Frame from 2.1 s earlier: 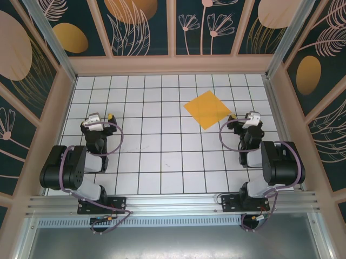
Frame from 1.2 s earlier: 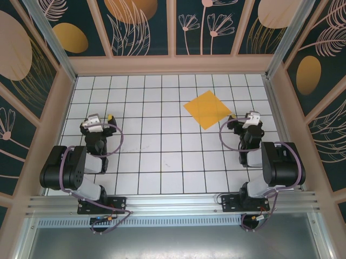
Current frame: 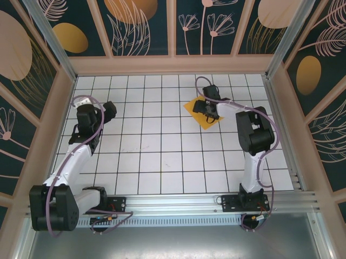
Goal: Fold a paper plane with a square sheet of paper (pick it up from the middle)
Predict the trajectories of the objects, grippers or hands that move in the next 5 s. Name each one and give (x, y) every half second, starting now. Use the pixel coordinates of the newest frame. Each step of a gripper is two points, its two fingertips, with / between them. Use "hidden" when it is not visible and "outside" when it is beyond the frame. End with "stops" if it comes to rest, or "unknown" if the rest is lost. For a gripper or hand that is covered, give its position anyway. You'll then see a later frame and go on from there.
orange square paper: (208, 110) (196, 130) (190, 143) (190, 143) (190, 139) (191, 136) (191, 136) (189, 136) (186, 136) (181, 137) (176, 139)
robot's left gripper: (92, 114)/(109, 105) (94, 116)/(110, 107) (93, 117)/(110, 108) (93, 117)/(110, 108) (94, 118)/(110, 109) (94, 119)/(111, 110) (96, 120)/(112, 112) (96, 121)/(113, 112) (103, 122)/(117, 114) (130, 123)/(139, 117) (159, 131)/(162, 130)
robot's right gripper: (198, 109)/(212, 113) (184, 135)/(197, 140) (186, 130)/(205, 131) (184, 140)/(201, 133) (182, 135)/(199, 130) (183, 131)/(201, 130) (183, 135)/(201, 133) (184, 135)/(199, 133) (180, 136)/(187, 136) (171, 132)/(175, 133) (176, 137)/(179, 139)

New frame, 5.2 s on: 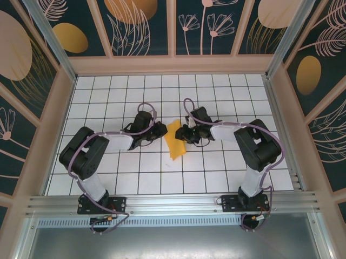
robot's left gripper: (166, 130)/(167, 129) (168, 133)/(168, 133) (169, 131)/(170, 131) (170, 129)/(173, 128) (165, 124)/(171, 121) (163, 128)/(170, 125) (164, 127)/(170, 125) (166, 127)/(171, 125) (171, 130)/(173, 129) stops
robot's right gripper: (176, 138)/(179, 139) (176, 138)/(183, 141) (176, 135)/(188, 136) (180, 138)/(187, 138) stops

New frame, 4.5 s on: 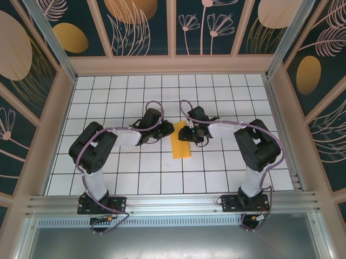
robot's right gripper: (181, 139)/(189, 140) (181, 139)/(189, 140) (182, 139)/(189, 140) (182, 140)/(189, 140) (180, 138)/(189, 139) (187, 131)/(194, 133) (181, 135)/(184, 135) (182, 141)/(184, 142) (183, 143)/(186, 144) (185, 147)/(188, 147) (186, 150)/(188, 151)

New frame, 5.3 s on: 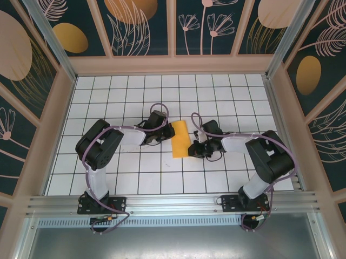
robot's left gripper: (173, 133)/(173, 133) (173, 133)/(173, 133) (172, 133)/(173, 133) (172, 133)/(173, 133) (172, 133)/(173, 133) (172, 133)/(173, 133) (172, 133)/(173, 133) (172, 133)/(173, 133) (172, 133)/(173, 133) (172, 133)/(173, 133) (175, 128)/(177, 127)
robot's right gripper: (188, 155)/(189, 155) (184, 133)/(186, 133) (184, 133)/(185, 134) (182, 124)/(183, 125) (184, 123)/(184, 123) (184, 122)/(185, 122) (188, 126)/(189, 127) (186, 135)/(187, 136) (187, 142)/(188, 143) (189, 149)/(191, 149) (190, 149)/(190, 149)

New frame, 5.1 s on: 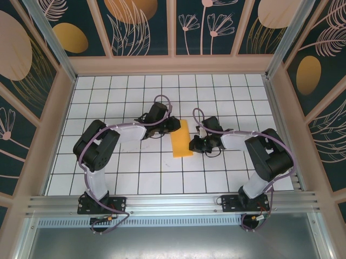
robot's left gripper: (178, 126)/(180, 125) (186, 129)/(188, 128) (188, 129)/(189, 129) (187, 129)/(188, 128) (187, 129)/(188, 129) (188, 128)/(188, 128) (188, 128)/(188, 128) (188, 128)/(188, 128) (188, 128)/(188, 128) (188, 128)/(188, 128) (185, 126)/(186, 125)
robot's right gripper: (190, 149)/(190, 149) (189, 149)/(190, 150) (188, 150)/(189, 150) (190, 152)/(190, 152) (192, 157)/(193, 157) (189, 141)/(190, 142) (188, 138)/(189, 139) (190, 148)/(192, 149) (192, 157)/(194, 158) (189, 145)/(190, 146) (191, 151)/(192, 151)

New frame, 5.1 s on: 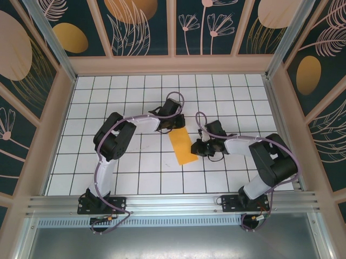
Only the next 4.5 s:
orange square paper: (182, 145) (182, 146) (183, 147) (175, 147) (168, 145) (169, 144) (170, 142) stops
robot's left gripper: (182, 123)/(183, 123) (176, 119)/(179, 119) (154, 122)/(164, 120) (145, 134)/(157, 131) (139, 138)/(152, 133) (134, 146)/(147, 138) (138, 148)/(151, 140) (147, 147)/(159, 141) (153, 150)/(164, 144) (156, 151)/(167, 145)
robot's right gripper: (191, 152)/(193, 152) (192, 153)/(194, 153) (183, 135)/(186, 136) (173, 140)/(176, 140) (165, 129)/(171, 131) (161, 130)/(167, 130) (169, 126)/(174, 126) (172, 121)/(178, 121) (176, 125)/(181, 126) (176, 125)/(180, 126)

